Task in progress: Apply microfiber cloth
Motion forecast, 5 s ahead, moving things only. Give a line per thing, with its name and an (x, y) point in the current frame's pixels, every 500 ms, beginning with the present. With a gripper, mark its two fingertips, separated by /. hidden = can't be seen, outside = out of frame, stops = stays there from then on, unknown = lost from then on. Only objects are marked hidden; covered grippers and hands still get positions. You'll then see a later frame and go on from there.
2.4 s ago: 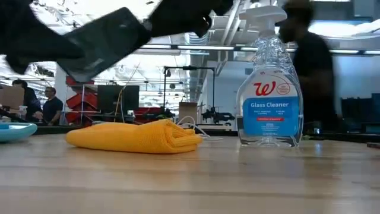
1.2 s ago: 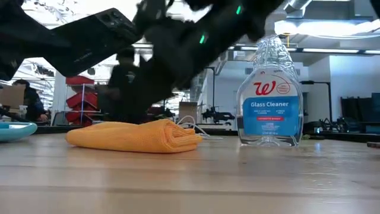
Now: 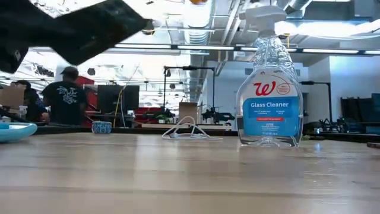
black smartphone: (97, 30) (100, 14) (104, 11) (110, 7) (113, 4) (115, 2) stops
orange microfiber cloth: (198, 1) (119, 27) (119, 16) (123, 17) (131, 21) (138, 20) (154, 9) (171, 1) (176, 2) (173, 1) (177, 2)
left gripper: (80, 34)/(76, 29) (87, 19)/(83, 13) (91, 14)/(87, 8) (96, 10)/(93, 4) (100, 7)/(97, 2) (103, 4)/(99, 0) stops
right gripper: outside (98, 12)/(104, 6) (113, 2)/(121, 2) outside outside (123, 2)/(132, 0) outside outside outside outside outside

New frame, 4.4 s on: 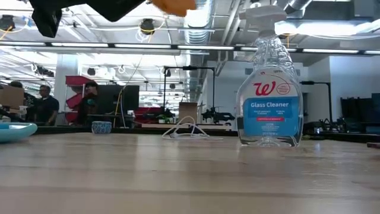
black smartphone: (116, 2) (118, 2) (119, 2) (122, 2) (125, 2) stops
orange microfiber cloth: (172, 1) (180, 1) (167, 6) (150, 15) (155, 19) (165, 8) (172, 3) (180, 6) (179, 4) (184, 5) (166, 4)
left gripper: (103, 4)/(100, 0) (104, 4)/(101, 0) (107, 5)/(103, 0) (111, 4)/(108, 0) (116, 4)/(113, 0) stops

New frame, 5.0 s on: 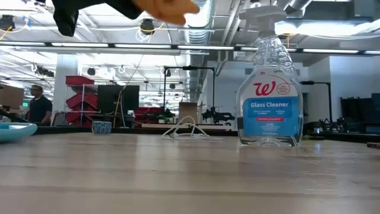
black smartphone: (128, 1) (126, 1) (132, 4) (130, 5) (119, 6) (124, 12) (147, 11) (169, 11) (164, 12) (159, 13) (154, 21)
orange microfiber cloth: (166, 4) (157, 1) (180, 3) (179, 25) (162, 82) (167, 126) (162, 133) (157, 140) stops
left gripper: (119, 2)/(115, 0) (118, 1)/(114, 0) (124, 6)/(120, 2) (119, 7)/(115, 2) (106, 4)/(104, 0) (104, 7)/(106, 1) outside outside outside outside outside
right gripper: outside outside outside outside (157, 81)/(158, 75) (160, 99)/(159, 93) (141, 55)/(148, 47) (121, 10)/(138, 2) (135, 10)/(145, 2) (149, 10)/(153, 2) (164, 14)/(163, 6)

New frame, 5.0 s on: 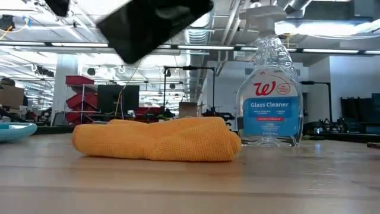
black smartphone: (154, 21) (169, 65) (179, 82) (190, 76) (200, 69) (204, 63) (188, 59) (186, 70) (187, 76) (168, 77) (166, 75)
orange microfiber cloth: (157, 140) (157, 140) (163, 140) (166, 141) (170, 142) (170, 143) (159, 142) (159, 142) (161, 142) (151, 141) (147, 141)
left gripper: outside (121, 26)/(115, 12) (107, 49)/(99, 37) (117, 81)/(114, 71) (128, 113)/(130, 105) (138, 131)/(142, 124) (152, 91)/(147, 81) (172, 67)/(168, 60) (184, 78)/(178, 69) (162, 88)/(157, 80) (159, 86)/(153, 78)
right gripper: (164, 14)/(163, 6) (166, 58)/(169, 51) (174, 71)/(177, 63) (184, 64)/(185, 56) (193, 58)/(194, 50) (198, 51)/(198, 44) (183, 44)/(185, 37) (180, 60)/(182, 53) (180, 69)/(182, 61) (216, 91)/(212, 84) (205, 74)/(198, 65)

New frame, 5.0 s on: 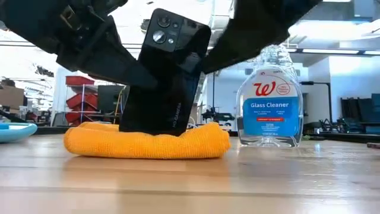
black smartphone: (166, 75) (171, 67) (171, 68) (159, 78) (163, 83) (164, 85) (166, 88) (168, 91) (161, 86) (151, 87) (146, 88)
orange microfiber cloth: (147, 141) (148, 141) (148, 141) (148, 141) (146, 140) (151, 138) (157, 135) (162, 132) (156, 137) stops
left gripper: (159, 86)/(153, 78) (168, 74)/(161, 67) (148, 74)/(146, 67) (102, 129)/(112, 122) (37, 155)/(58, 144) (61, 138)/(79, 128) (86, 120)/(100, 111) (110, 103)/(121, 95) (77, 148)/(85, 142) (116, 140)/(120, 132) (133, 127)/(132, 120)
right gripper: (205, 74)/(198, 65) (171, 53)/(175, 48) (159, 62)/(165, 57) (149, 75)/(156, 71) (153, 83)/(159, 78) (154, 85)/(160, 80) (155, 87)/(161, 83) (156, 90)/(161, 85) (149, 82)/(155, 77) (144, 82)/(149, 77) (146, 82)/(150, 76)

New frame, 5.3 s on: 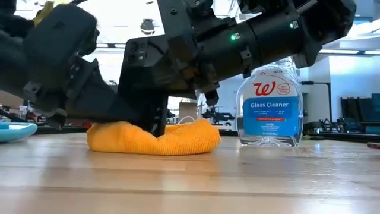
black smartphone: (144, 88) (152, 84) (156, 84) (158, 86) (159, 86) (160, 88) (160, 87) (159, 84) (158, 82) (161, 82) (167, 81)
orange microfiber cloth: (153, 138) (159, 137) (164, 136) (169, 135) (171, 134) (174, 135) (171, 135) (163, 133) (155, 131) (148, 132) (148, 133)
left gripper: (139, 120)/(134, 113) (77, 123)/(79, 116) (93, 127)/(96, 120) (129, 132)/(131, 124) (145, 128)/(147, 121) (152, 134)/(154, 125) (152, 132)/(155, 123) (146, 124)/(150, 115) (141, 116)/(144, 108) (157, 95)/(155, 88) (116, 96)/(121, 90)

